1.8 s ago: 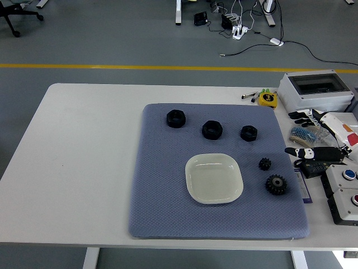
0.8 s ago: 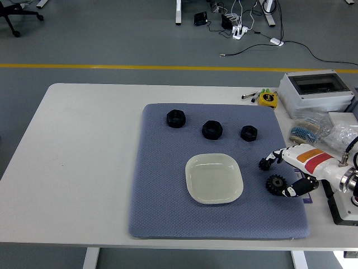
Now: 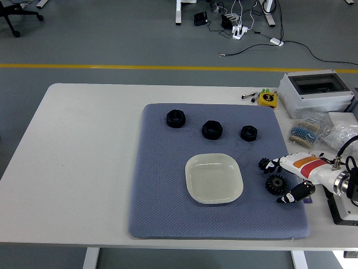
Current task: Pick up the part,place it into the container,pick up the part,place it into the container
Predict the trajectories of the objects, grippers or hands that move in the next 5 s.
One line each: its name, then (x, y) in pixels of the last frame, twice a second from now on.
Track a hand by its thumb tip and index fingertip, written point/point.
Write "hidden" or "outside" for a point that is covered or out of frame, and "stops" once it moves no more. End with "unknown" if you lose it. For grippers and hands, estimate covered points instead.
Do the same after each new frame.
large black gear: (276, 184) (276, 184) (277, 185) (274, 182) (257, 165) (236, 173) (217, 181) (212, 185) stops
white and black robot hand: (277, 201)/(265, 172) (275, 197)/(266, 173) (275, 197)/(269, 177) (272, 194)/(266, 174) (252, 178)/(248, 157) (233, 185)/(227, 166) (217, 192)/(209, 173) (214, 191)/(201, 167) (222, 174)/(210, 143) (246, 167)/(241, 143) (259, 169)/(257, 151)

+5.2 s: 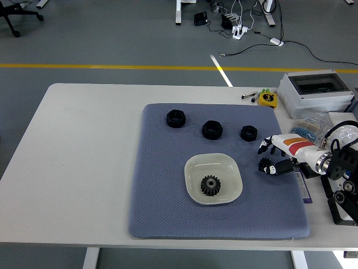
small black gear: (265, 164) (265, 165) (264, 166) (263, 165) (254, 156) (228, 166) (213, 175) (211, 179) stops
white and black robot hand: (259, 169)/(258, 153) (262, 171)/(262, 160) (260, 169)/(262, 161) (260, 168)/(261, 160) (251, 160)/(252, 151) (226, 171)/(225, 160) (212, 182)/(210, 169) (210, 187)/(208, 173) (210, 188)/(208, 174) (210, 187)/(207, 173) (211, 189)/(204, 174)

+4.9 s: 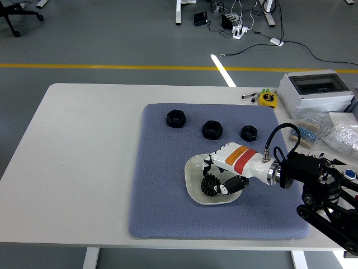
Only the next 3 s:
white and black robot hand: (210, 188)/(204, 174) (213, 191)/(201, 173) (212, 174)/(202, 152) (225, 142)/(224, 118) (278, 118)/(270, 95) (326, 119)/(310, 98) (342, 130)/(325, 109)

